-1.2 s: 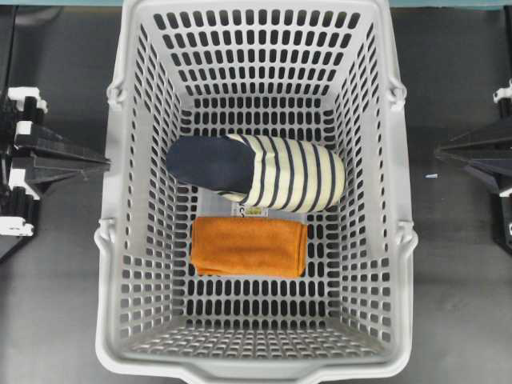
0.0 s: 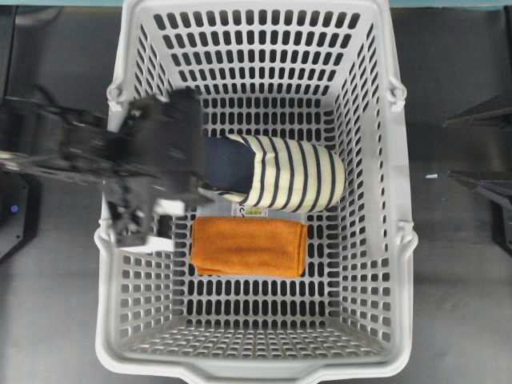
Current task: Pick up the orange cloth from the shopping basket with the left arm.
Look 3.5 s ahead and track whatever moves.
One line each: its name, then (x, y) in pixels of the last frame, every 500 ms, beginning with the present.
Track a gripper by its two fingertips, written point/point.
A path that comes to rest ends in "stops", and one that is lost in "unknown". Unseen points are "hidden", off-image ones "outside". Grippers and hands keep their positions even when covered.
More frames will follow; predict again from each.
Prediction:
orange cloth: (249, 246) (249, 246) (249, 246) (249, 246) (245, 245) (242, 239) (247, 220) (250, 213)
left gripper: (198, 130)/(200, 200) (246, 184)/(244, 255) (254, 206)/(251, 271) (253, 210)/(251, 271) (247, 222)/(245, 259) (242, 229)/(241, 239) (246, 205)/(245, 216) (250, 194)/(250, 206)

